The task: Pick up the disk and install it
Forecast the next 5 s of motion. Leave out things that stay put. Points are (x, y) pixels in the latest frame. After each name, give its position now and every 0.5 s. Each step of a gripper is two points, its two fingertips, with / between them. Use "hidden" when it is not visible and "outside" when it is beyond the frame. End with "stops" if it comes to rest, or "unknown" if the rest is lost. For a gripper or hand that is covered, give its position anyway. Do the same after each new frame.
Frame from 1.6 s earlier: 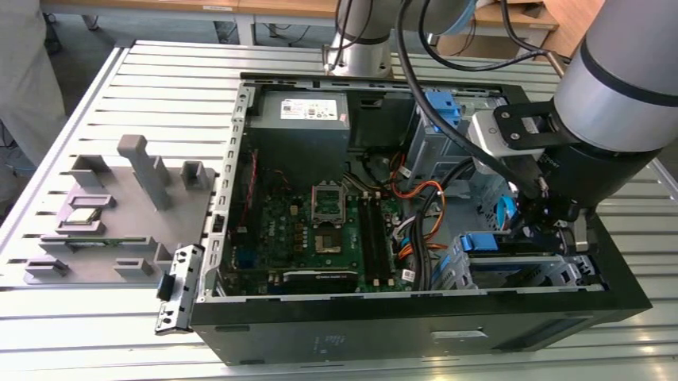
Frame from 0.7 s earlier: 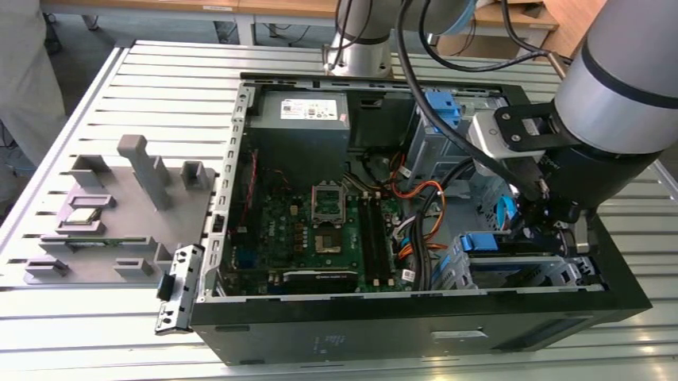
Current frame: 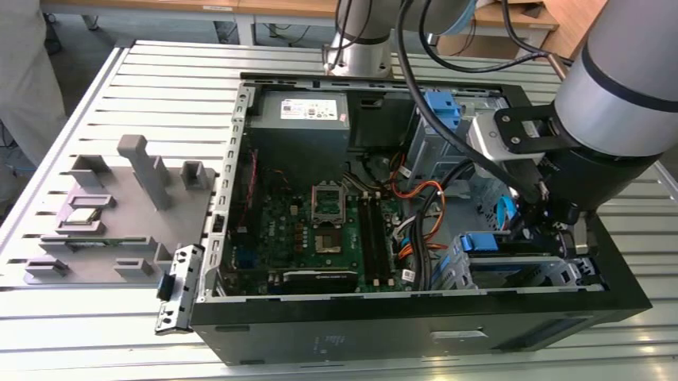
gripper: (523, 229)/(525, 235) (523, 229)/(525, 235) (522, 231)/(524, 236) (522, 231)/(524, 237) (521, 232)/(523, 238) (521, 232)/(523, 238) (520, 230)/(524, 241) (519, 227)/(525, 243) (522, 223)/(528, 240) (527, 217)/(534, 234) (532, 212)/(539, 229)

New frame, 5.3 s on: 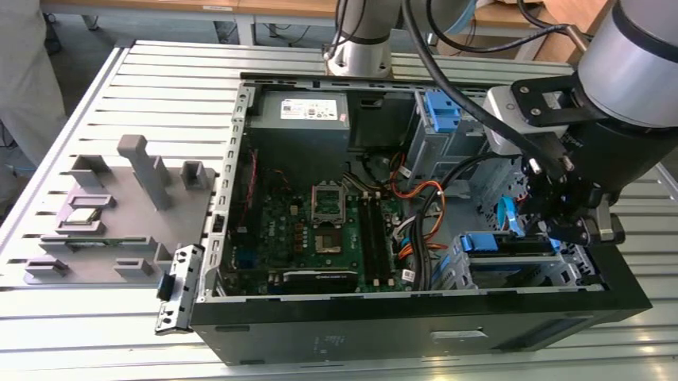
gripper: (532, 212)/(539, 229) (525, 213)/(532, 230) (513, 214)/(519, 231) (512, 214)/(518, 231) (513, 214)/(518, 231) (511, 215)/(516, 232) (508, 215)/(513, 232) (515, 215)/(520, 232) (527, 214)/(533, 231) (536, 214)/(542, 231) (542, 214)/(548, 231)

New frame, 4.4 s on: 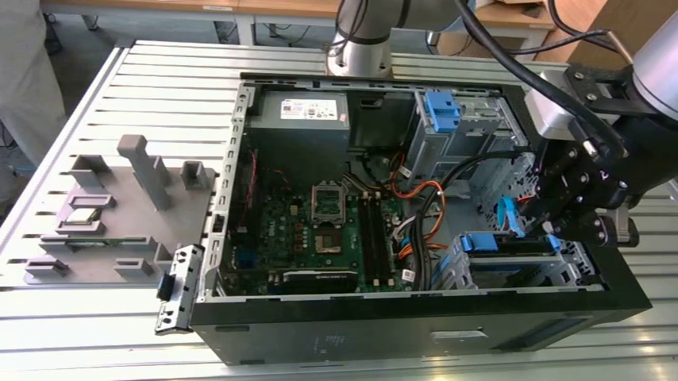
gripper: (534, 214)/(540, 231) (542, 214)/(547, 231) (542, 213)/(548, 230) (544, 211)/(550, 228) (546, 209)/(552, 226) (546, 209)/(552, 226) (546, 209)/(552, 226) (544, 205)/(550, 222) (541, 200)/(547, 216) (540, 196)/(545, 212) (539, 193)/(545, 209)

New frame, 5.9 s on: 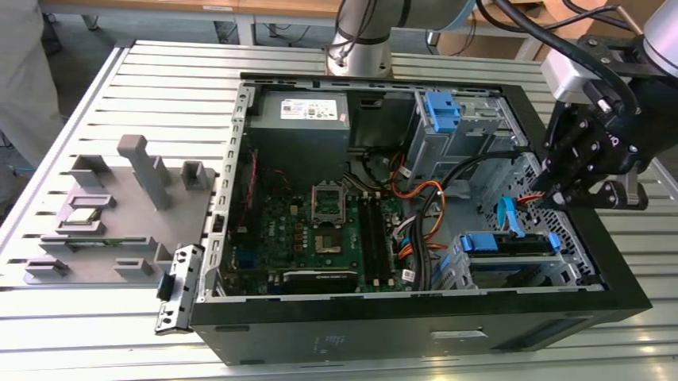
gripper: (544, 188)/(549, 204) (547, 187)/(553, 202) (549, 185)/(555, 200) (551, 182)/(557, 197) (553, 181)/(559, 196) (557, 180)/(563, 195) (562, 182)/(568, 196) (565, 184)/(571, 199) (566, 186)/(572, 200) (565, 186)/(572, 201) (560, 186)/(566, 201)

